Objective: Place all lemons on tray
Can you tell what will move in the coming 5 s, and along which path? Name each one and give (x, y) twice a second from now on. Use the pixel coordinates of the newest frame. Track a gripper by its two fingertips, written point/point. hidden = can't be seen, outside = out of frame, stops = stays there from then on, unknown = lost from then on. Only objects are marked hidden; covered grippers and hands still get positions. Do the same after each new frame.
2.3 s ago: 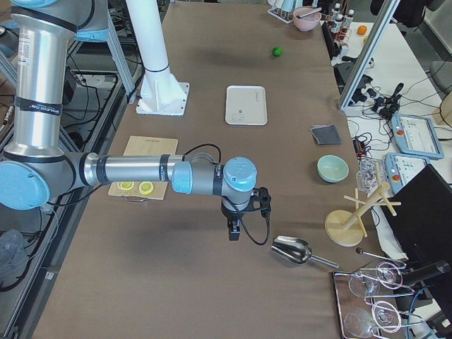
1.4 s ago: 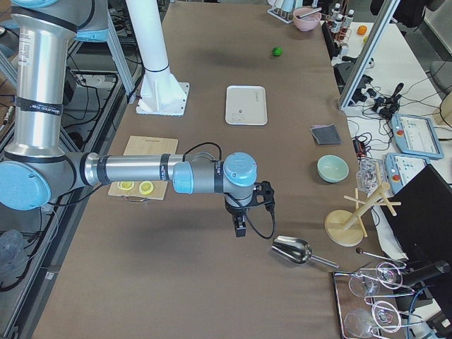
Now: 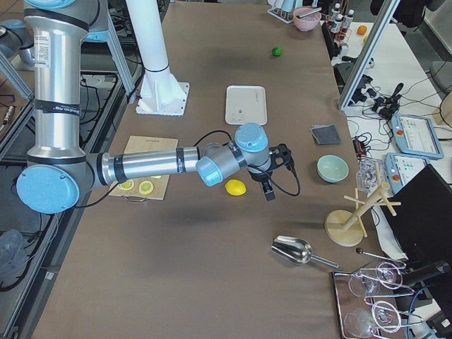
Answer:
green lime: (277, 52) (277, 52) (277, 52) (277, 52) (277, 52) (276, 54) (276, 56) (275, 59) (265, 74) (256, 88) (250, 97)
robot's left gripper: outside (278, 15)/(271, 20) (277, 31)/(271, 36) (277, 41)/(272, 47) (276, 46)/(271, 53) (277, 48)/(272, 54) (278, 50)/(275, 54) (274, 58)/(272, 61) (264, 73)/(262, 76) (254, 86)/(252, 89) (251, 85)/(249, 89)
robot's right gripper: (261, 177)/(269, 197) (269, 156)/(274, 175) (269, 153)/(274, 170) (268, 153)/(273, 171) (268, 154)/(274, 172) (268, 154)/(274, 172) (269, 154)/(274, 171) (268, 155)/(273, 173) (266, 159)/(270, 177) stops

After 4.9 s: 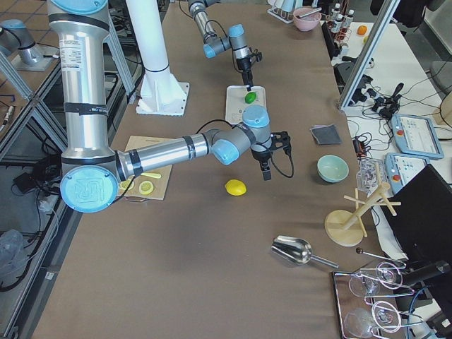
yellow lemon: (235, 187) (235, 187) (235, 187) (236, 187) (237, 184) (244, 167) (250, 149) (253, 136) (252, 124) (252, 113) (252, 110)
robot's left gripper: (251, 87)/(249, 91) (259, 65)/(255, 69) (265, 53)/(261, 57) stops
robot's right gripper: (264, 160)/(268, 178) (258, 169)/(261, 187) (245, 179)/(243, 198) (243, 178)/(239, 195) (238, 179)/(235, 196) (239, 175)/(237, 187) (250, 150)/(249, 162) (253, 122)/(253, 131) (250, 103)/(249, 111) (253, 96)/(252, 107) (261, 96)/(261, 108)

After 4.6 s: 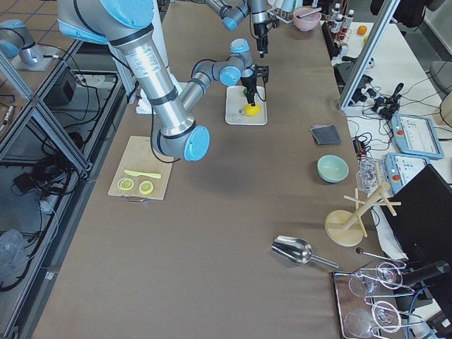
robot's left gripper: (264, 54)/(261, 58) (268, 48)/(264, 52) (277, 22)/(271, 27) outside/(272, 4) outside outside outside outside stops
robot's right gripper: (255, 94)/(253, 106) (264, 102)/(265, 115) (271, 142)/(279, 157) (253, 198)/(262, 219) (231, 226)/(236, 251) (228, 224)/(232, 250) (227, 223)/(231, 248) (223, 222)/(226, 248) (220, 223)/(223, 249) stops

